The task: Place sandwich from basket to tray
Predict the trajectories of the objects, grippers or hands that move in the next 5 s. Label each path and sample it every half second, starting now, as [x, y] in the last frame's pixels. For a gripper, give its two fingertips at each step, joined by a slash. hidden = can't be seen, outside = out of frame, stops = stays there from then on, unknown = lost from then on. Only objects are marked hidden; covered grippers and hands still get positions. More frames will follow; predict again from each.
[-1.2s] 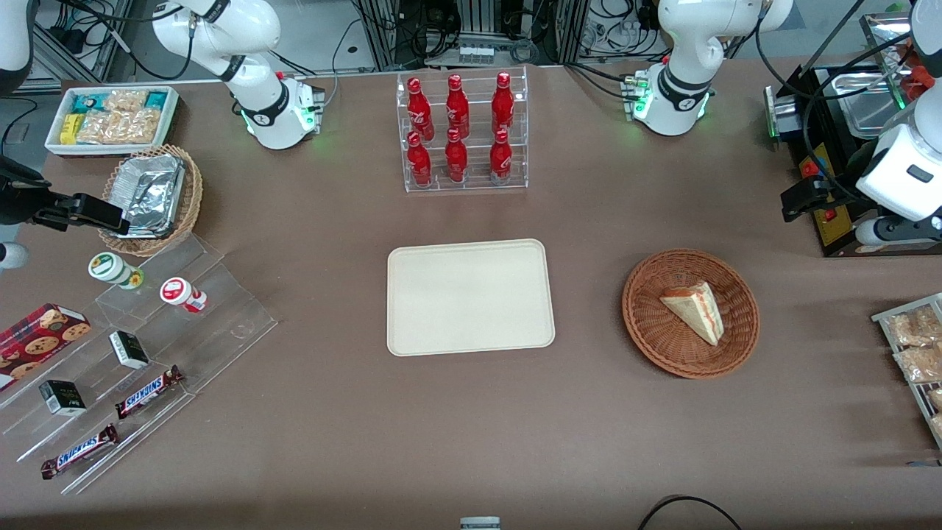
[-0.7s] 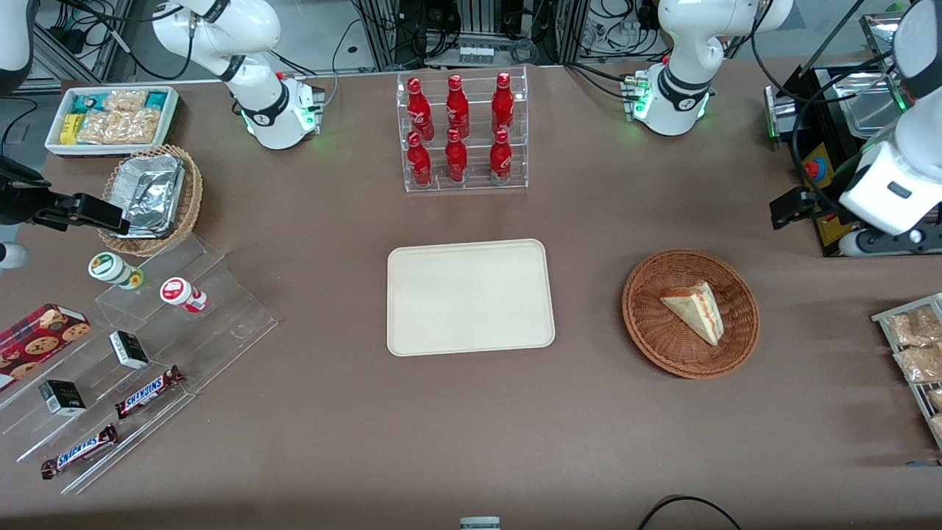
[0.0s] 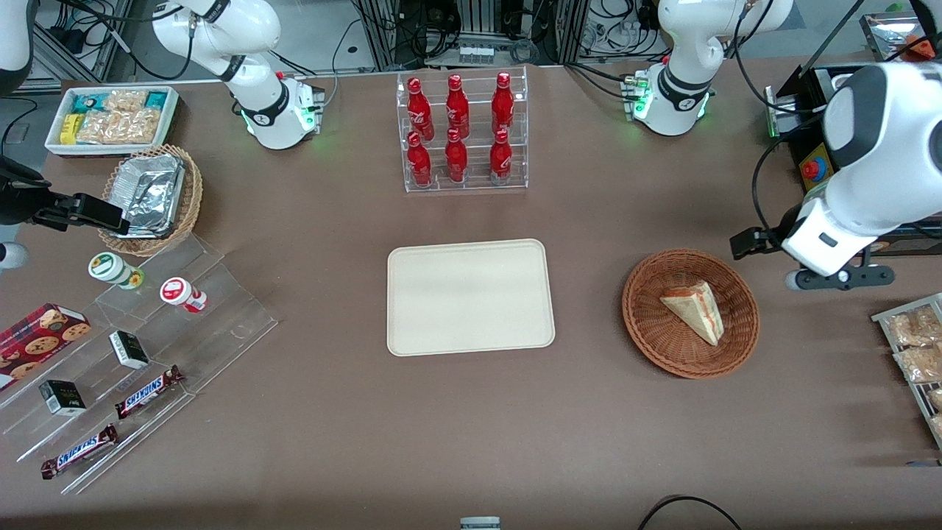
triangular sandwich: [696, 311] [696, 311] [696, 311] [696, 311] [696, 311] [696, 311] [696, 311] [689, 310] [663, 309] [636, 307] [602, 305]
gripper: [738, 254]/[790, 251] [709, 276]/[755, 273] [703, 287]/[745, 278] [702, 303]/[734, 281] [696, 308]/[724, 282] [691, 312]/[718, 286] [686, 314]/[710, 287] [684, 307]/[703, 288] [693, 296]/[701, 290] [669, 296]/[676, 292] [592, 282]/[599, 281]

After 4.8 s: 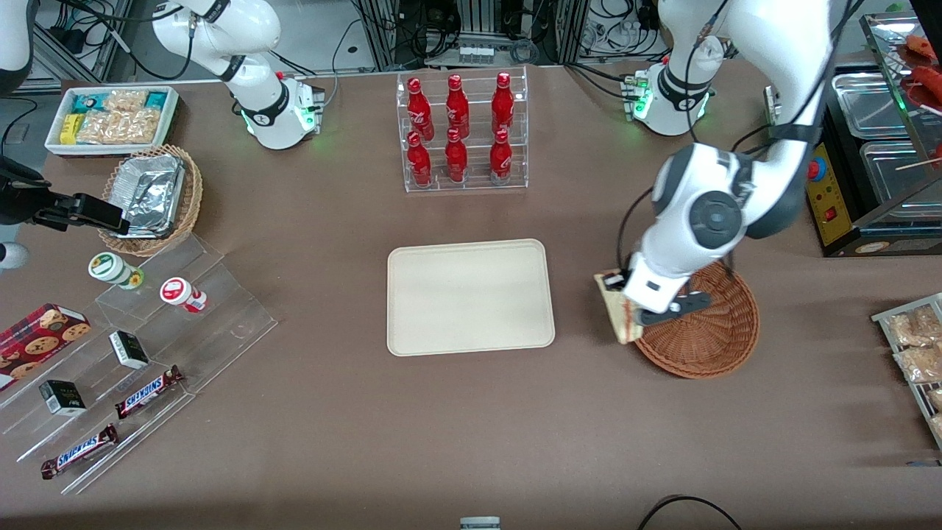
triangular sandwich: [618, 306] [567, 304] [516, 301] [468, 299] [472, 296] stops
gripper: [617, 286]/[624, 284] [542, 280]/[549, 279] [484, 283]/[490, 282] [466, 278]/[473, 278] [471, 275]/[477, 274] [471, 276]/[479, 274] [447, 282]/[482, 274] [460, 276]/[504, 273] [529, 292]/[577, 289] [623, 287]/[674, 289] [693, 264]/[747, 268]

